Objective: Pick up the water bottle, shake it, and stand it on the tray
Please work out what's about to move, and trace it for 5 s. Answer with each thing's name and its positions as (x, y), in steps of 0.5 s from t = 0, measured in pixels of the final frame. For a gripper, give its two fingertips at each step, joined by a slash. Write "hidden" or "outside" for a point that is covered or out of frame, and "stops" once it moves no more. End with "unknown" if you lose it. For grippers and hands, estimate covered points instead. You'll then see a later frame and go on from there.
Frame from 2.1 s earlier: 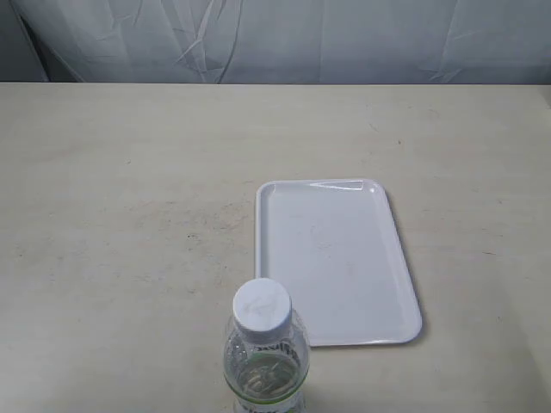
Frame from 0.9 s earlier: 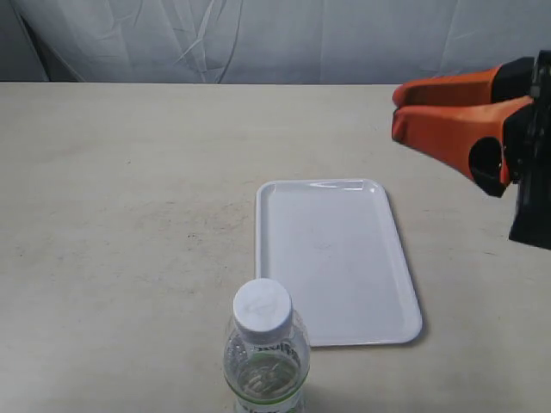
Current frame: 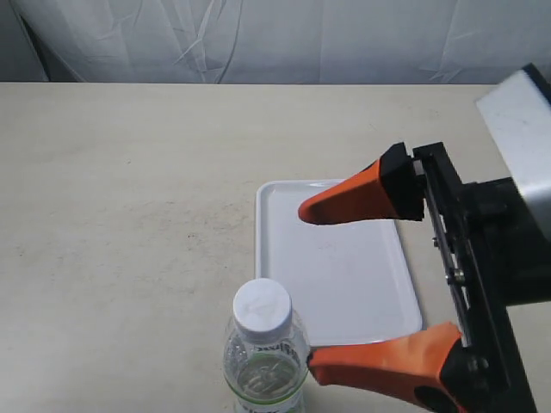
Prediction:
clear water bottle with white cap: (266, 365) (266, 365) (266, 365) (266, 365) (266, 365) (266, 365) (266, 365) (266, 365) (265, 365) (261, 362) (259, 356)
robot's right gripper: (311, 368)/(307, 213) (304, 388)/(311, 257) (298, 395)/(301, 274) (296, 392)/(302, 284) (295, 386)/(305, 285) (292, 380)/(304, 281) (292, 378)/(304, 280) (286, 372)/(300, 276) outside/(270, 313) outside/(266, 305) (223, 405)/(253, 303)

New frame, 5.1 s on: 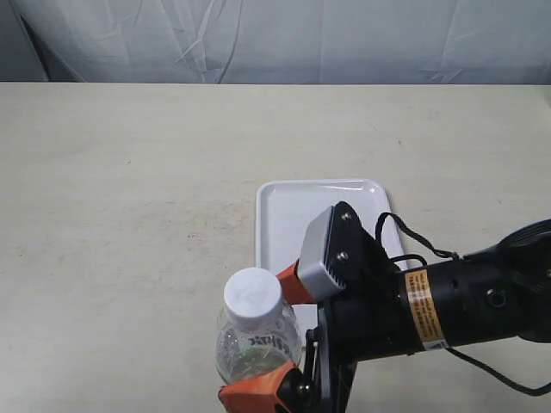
clear water bottle with white cap: (258, 354) (258, 356) (262, 343) (266, 281) (294, 167) (340, 91) (304, 188) (331, 190) (292, 178) (283, 177) (300, 191)
robot's right gripper: (223, 403)/(253, 301) (210, 406)/(241, 301) (216, 373)/(256, 285) (221, 354)/(251, 296) (305, 80)/(367, 52) (309, 103)/(370, 84) (212, 187)/(268, 155) (180, 185)/(241, 152) (217, 173)/(273, 145) (242, 182)/(292, 152) (267, 203)/(311, 174)

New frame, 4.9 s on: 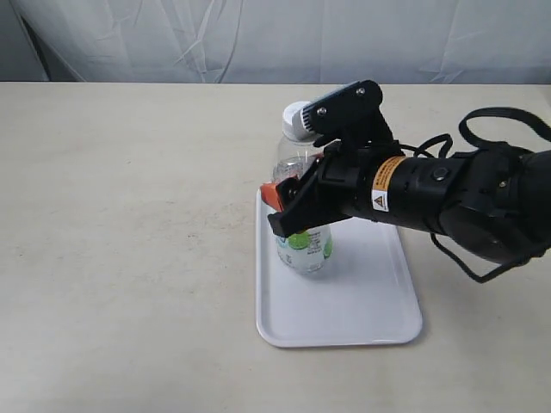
robot's right gripper: (266, 195)/(311, 166) (259, 200)/(302, 172) (257, 214)/(320, 178) (260, 111)/(341, 73) (381, 96)/(384, 95) (390, 118)/(393, 117) outside outside outside outside outside

